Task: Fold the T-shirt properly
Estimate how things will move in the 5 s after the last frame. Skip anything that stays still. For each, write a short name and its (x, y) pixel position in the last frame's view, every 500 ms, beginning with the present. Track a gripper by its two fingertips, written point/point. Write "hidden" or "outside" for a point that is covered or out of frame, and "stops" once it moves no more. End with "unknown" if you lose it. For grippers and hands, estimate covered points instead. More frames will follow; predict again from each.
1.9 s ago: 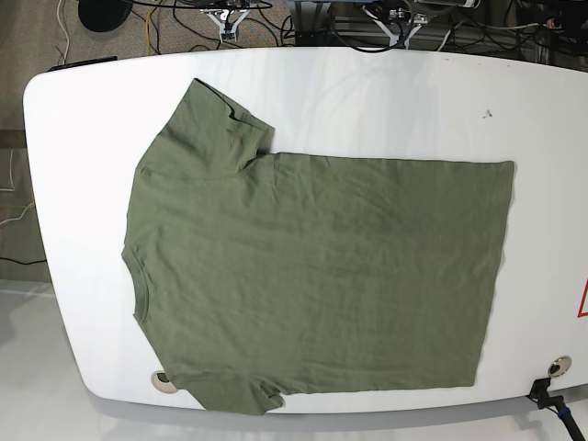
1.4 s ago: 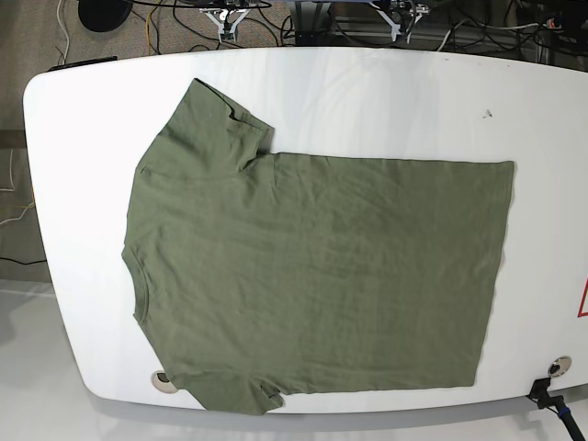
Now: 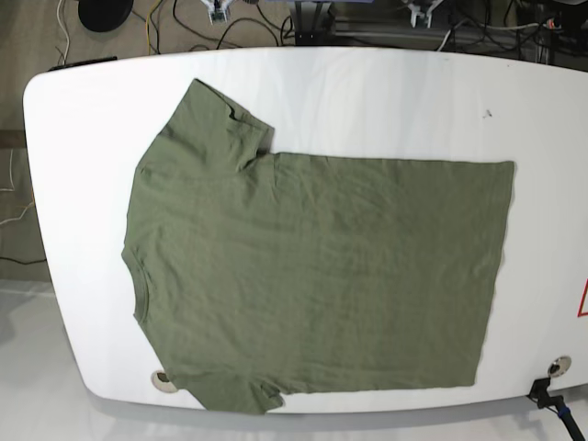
robot's left gripper: (414, 5)/(413, 5) (433, 3)/(433, 3) (466, 32)/(466, 32) (497, 76)/(496, 75) (537, 131)/(516, 129) (535, 142)/(508, 139) (534, 152)/(506, 148) (535, 157)/(508, 153) (547, 163)/(521, 158) (522, 188)/(500, 176) (492, 186)/(480, 176)
robot's right gripper: outside outside (149, 21)/(148, 21) (121, 66)/(121, 66) (116, 126)/(105, 128) (164, 133)/(152, 138) (147, 156)/(131, 161) (151, 153)/(136, 159) (157, 151)/(142, 157) (161, 151)/(146, 157) (163, 147)/(149, 153)

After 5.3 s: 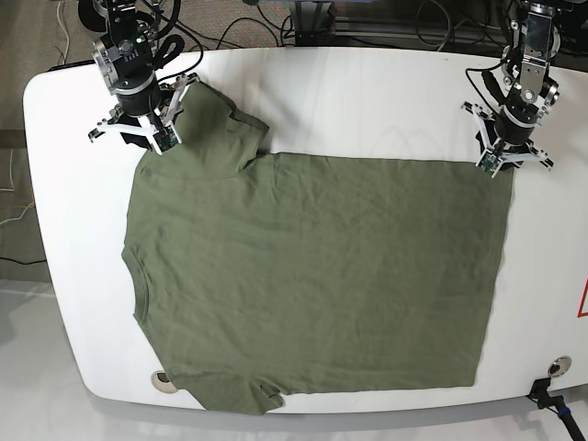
robot's left gripper: (493, 176)/(485, 171) (505, 182)/(475, 164) (490, 163)/(479, 153) (485, 162)/(473, 154) (507, 165)/(495, 157) (523, 170)/(509, 163) (536, 163)/(523, 161) (532, 165)/(520, 166) stops
robot's right gripper: (165, 142)/(151, 149) (169, 138)/(155, 147) (168, 134)/(155, 144) (178, 121)/(165, 130) (178, 118)/(165, 127) (197, 125)/(183, 132) (165, 128)/(150, 130) (172, 113)/(160, 112) (192, 117)/(181, 115) (206, 133)/(196, 132) (196, 132)/(195, 132)

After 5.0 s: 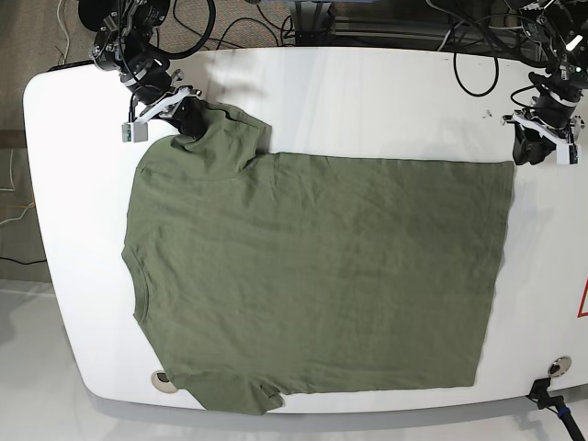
olive green T-shirt: (305, 265) (305, 265) (305, 265) (305, 265) (305, 265) (305, 265) (307, 252) (309, 232) (311, 212) (313, 236) (314, 255)
robot's left gripper: (534, 167)/(522, 167) (531, 172)/(519, 173) (519, 175)/(509, 178) (497, 186)/(487, 188) (500, 189)/(484, 192) (492, 193)/(488, 194) (487, 191)/(486, 191) (495, 142)/(495, 142) (493, 146)/(493, 146) (494, 203)/(494, 203) (490, 220)/(490, 220)
robot's right gripper: (196, 132)/(195, 132) (196, 132)/(195, 132) (196, 132)/(195, 132) (196, 132)/(195, 132) (196, 132)/(195, 132) (196, 132)/(195, 132) (196, 132)/(195, 131) (183, 90)/(182, 90) (177, 100)/(176, 100) (178, 172)/(177, 172) (160, 221)/(159, 221)

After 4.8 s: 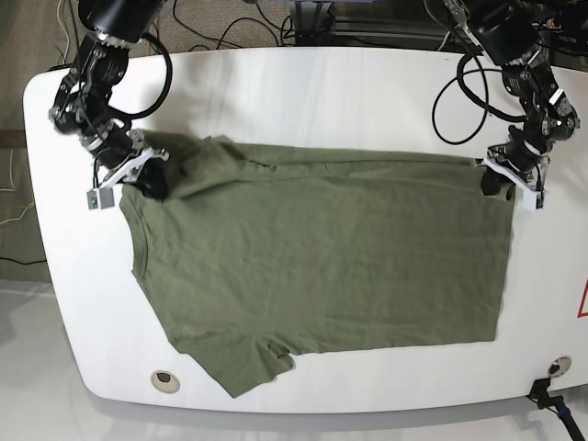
olive green T-shirt: (313, 250) (314, 264) (315, 266) stops
robot's left gripper: (490, 204)/(490, 204) (499, 238)/(499, 238) (501, 250)/(500, 250) (522, 254)/(497, 256) (542, 254)/(508, 247) (523, 224)/(490, 214) (521, 213)/(488, 203) (534, 213)/(501, 206) (531, 211)/(500, 207) (526, 203)/(496, 201) (504, 204)/(502, 204)
robot's right gripper: (164, 201)/(164, 201) (162, 243)/(162, 243) (162, 249)/(161, 249) (158, 246)/(140, 246) (138, 230)/(104, 240) (164, 194)/(133, 202) (157, 183)/(127, 190) (148, 188)/(142, 189) (150, 188)/(149, 188) stops

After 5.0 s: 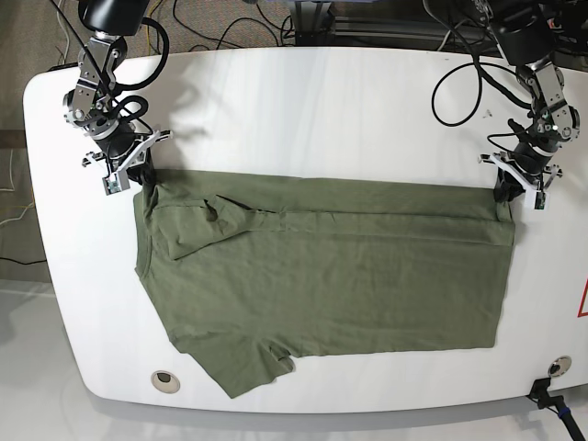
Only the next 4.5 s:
olive green T-shirt: (316, 268) (316, 257) (322, 211) (320, 179) (317, 173) (324, 165) stops
robot's left gripper: (504, 204)/(502, 204) (504, 186)/(502, 186) (499, 128)/(497, 127) (495, 92)/(493, 91) (512, 88)/(510, 87) (520, 87)/(518, 86) (530, 96)/(509, 88) (556, 115)/(534, 108) (558, 138)/(535, 131) (530, 166)/(507, 158)
robot's right gripper: (151, 186)/(149, 187) (156, 168)/(154, 168) (164, 116)/(162, 117) (152, 83)/(151, 84) (144, 79)/(142, 80) (144, 79)/(142, 80) (145, 79)/(143, 80) (149, 83)/(137, 87) (139, 87)/(121, 93) (158, 135)/(139, 144)

